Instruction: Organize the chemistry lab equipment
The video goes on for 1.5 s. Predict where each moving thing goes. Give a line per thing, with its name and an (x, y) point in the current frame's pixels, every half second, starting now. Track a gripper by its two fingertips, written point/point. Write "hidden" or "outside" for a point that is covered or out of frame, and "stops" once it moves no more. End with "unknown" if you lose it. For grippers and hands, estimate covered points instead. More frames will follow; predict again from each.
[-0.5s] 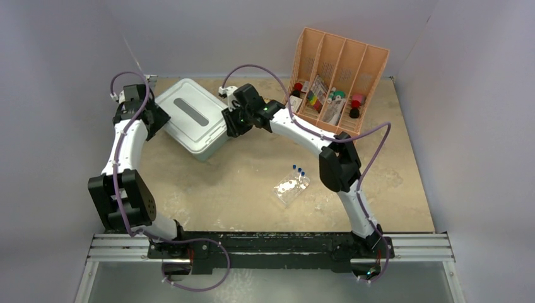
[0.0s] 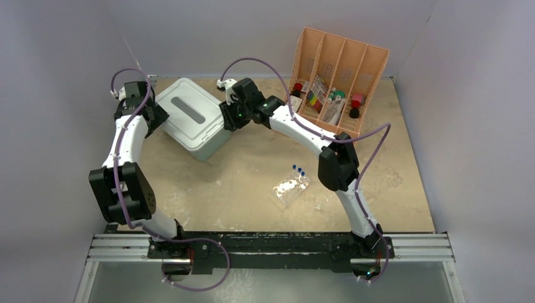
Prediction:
robot's left gripper: (151, 131)/(163, 120) (150, 124)/(162, 113) (158, 115)/(175, 106) (154, 119)/(172, 106)
robot's right gripper: (225, 127)/(230, 124) (232, 121)/(244, 114) (305, 127)/(326, 125) (361, 132)/(393, 138)

